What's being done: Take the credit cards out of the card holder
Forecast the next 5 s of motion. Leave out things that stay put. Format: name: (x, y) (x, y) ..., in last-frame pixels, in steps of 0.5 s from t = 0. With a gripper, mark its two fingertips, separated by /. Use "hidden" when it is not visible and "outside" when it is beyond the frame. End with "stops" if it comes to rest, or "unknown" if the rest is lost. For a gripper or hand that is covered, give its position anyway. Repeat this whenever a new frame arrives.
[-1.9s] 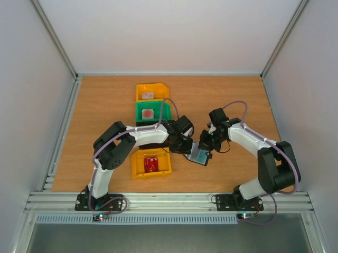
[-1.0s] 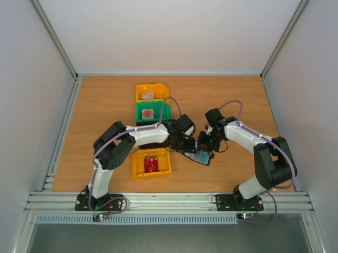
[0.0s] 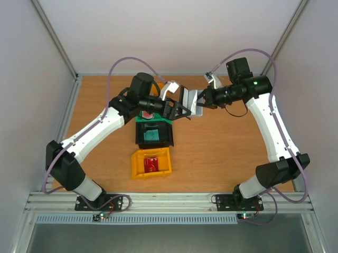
black card holder: (191, 102) (191, 103) (192, 101) (190, 98) (188, 97) (187, 93) (186, 93) (183, 94) (180, 90) (181, 87) (190, 89)
red VIP credit card: hidden hidden hidden hidden hidden hidden hidden (185, 94) (183, 91) (185, 88) (196, 89)
robot's left gripper: (184, 108)/(191, 114) (179, 101)/(190, 107) (179, 102)/(192, 111) (177, 94)/(190, 106) (179, 95)/(192, 107) (186, 98)/(191, 103) (185, 99)/(185, 99) (180, 95)/(180, 95) (176, 91)/(176, 91) (175, 88)/(175, 88) (159, 87)/(169, 88)
robot's right gripper: (193, 104)/(193, 104) (192, 104)/(192, 104) (192, 100)/(192, 100) (191, 97)/(191, 97) (188, 98)/(188, 98) (188, 94)/(188, 94) (185, 94)/(186, 94) (178, 90)/(184, 92) (181, 79)/(185, 81) (185, 88)/(188, 90) (192, 92)/(192, 92)

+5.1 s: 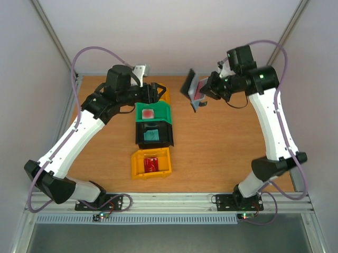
black card holder: (194, 90) (189, 114) (207, 144) (203, 150) (196, 152) (192, 152) (190, 150) (190, 149) (191, 149) (193, 145) (195, 140)
red VIP credit card: (200, 90) hidden hidden hidden (200, 153) (198, 152) (196, 150) (196, 149) (196, 149) (197, 146) (200, 141)
robot's left gripper: (154, 88)/(166, 90) (187, 91)/(192, 97) (185, 107)/(191, 108) (192, 123)/(197, 123) (194, 139)/(198, 139) (196, 143)/(199, 143) (193, 147)/(196, 148) (190, 148)/(195, 149) (193, 149)/(196, 149) (195, 147)/(195, 147) (198, 140)/(198, 140)
robot's right gripper: (201, 92)/(201, 92) (191, 104)/(191, 104) (212, 139)/(212, 139) (197, 150)/(198, 150) (193, 155)/(198, 155) (197, 154)/(206, 155) (199, 154)/(203, 154) (202, 154)/(210, 155) (201, 154)/(207, 155) (201, 154)/(209, 155) (201, 144)/(213, 149)

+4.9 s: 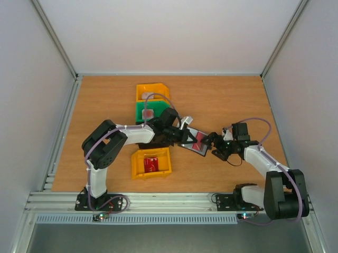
black card holder: (194, 141) (197, 135) (199, 124) (194, 110) (195, 108) (198, 109) (198, 112) (196, 113) stops
red VIP credit card: (200, 142) (203, 137) (203, 126) (199, 112) (199, 109) (201, 111) (200, 112) (199, 114) (197, 115) (195, 115) (192, 115)
robot's left gripper: (197, 141)/(197, 141) (201, 137)/(201, 137) (199, 126)/(199, 126) (193, 112)/(193, 112) (194, 110)/(194, 110) (195, 111)/(195, 111) (194, 113)/(194, 114) (193, 114)/(193, 114) (190, 115)/(190, 115) (189, 116)/(189, 116) (184, 116)/(184, 116)
robot's right gripper: (200, 144)/(213, 149) (200, 137)/(209, 138) (204, 128)/(213, 124) (205, 129)/(215, 124) (204, 118)/(212, 112) (204, 112)/(206, 110) (204, 113)/(204, 112) (204, 115)/(204, 113) (204, 115)/(204, 115) (204, 116)/(204, 115) (206, 117)/(206, 117)

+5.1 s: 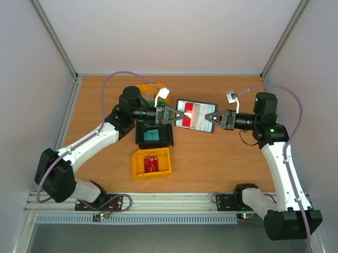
black card holder: (196, 116) (195, 115) (196, 114) (205, 115) (212, 111) (212, 109) (211, 110) (207, 122) (195, 150) (195, 157) (195, 158)
red VIP credit card: (192, 115) (193, 115) (194, 114) (178, 106) (160, 105) (148, 118) (144, 132) (150, 134) (146, 132) (153, 132) (168, 126)
robot's left gripper: (184, 116)/(184, 116) (189, 114)/(189, 114) (192, 116)/(192, 116) (177, 108)/(177, 108) (152, 110)/(152, 110) (146, 113)/(146, 113) (131, 142)/(131, 142) (140, 145)/(140, 145) (139, 138)/(139, 138) (148, 131)/(148, 131) (164, 126)/(164, 126)
robot's right gripper: (206, 117)/(206, 117) (206, 117)/(206, 116) (206, 116)/(206, 115) (219, 113)/(219, 113) (221, 110)/(221, 110) (220, 107)/(221, 108) (220, 110)/(221, 110) (218, 120)/(219, 120) (201, 146)/(202, 146) (221, 124)/(231, 128) (174, 98)/(179, 99)

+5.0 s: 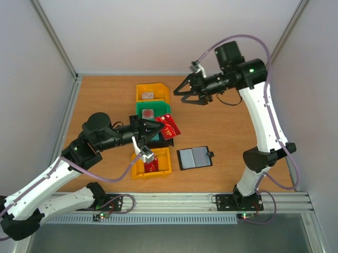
red VIP credit card: (168, 126) (168, 119) (166, 118) (167, 121) (163, 134) (149, 153) (149, 161) (149, 164) stops
robot's left gripper: (164, 127)/(164, 127) (164, 118)/(164, 118) (162, 118)/(162, 118) (159, 112)/(157, 125) (117, 108)/(134, 126) (99, 134)/(120, 134) (101, 133)/(121, 131) (102, 134)/(122, 131) (103, 134)/(123, 131) (106, 128)/(126, 127) (140, 119)/(156, 123)
robot's right gripper: (176, 97)/(181, 97) (167, 112)/(169, 113) (167, 115)/(168, 116) (167, 117)/(167, 117) (158, 136)/(158, 136) (149, 153)/(149, 153) (148, 162)/(148, 162) (150, 163)/(150, 163) (150, 162)/(155, 160) (151, 138)/(158, 136) (201, 150)/(216, 149)

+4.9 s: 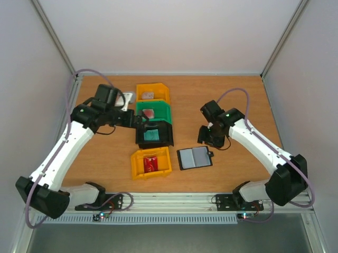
black card holder: (195, 158) (195, 158) (195, 158) (202, 158) (206, 157) (206, 155) (208, 153) (198, 129) (184, 86) (187, 69) (184, 65)
robot's left gripper: (131, 118)/(148, 121) (167, 134)/(180, 138) (171, 139)/(186, 142) (169, 139)/(184, 143) (179, 145)/(196, 147) (188, 155)/(205, 153) (202, 152)/(205, 151) (200, 131)/(200, 131) (181, 88)/(182, 88) (174, 70)/(174, 70) (180, 55)/(181, 55)
robot's right gripper: (198, 144)/(209, 143) (205, 157)/(221, 156) (191, 155)/(206, 153) (202, 156)/(209, 154) (208, 155)/(214, 154) (209, 153)/(215, 152) (210, 150)/(216, 150) (213, 120)/(226, 120) (220, 72)/(227, 66) (220, 67)/(224, 51) (216, 66)/(223, 48)

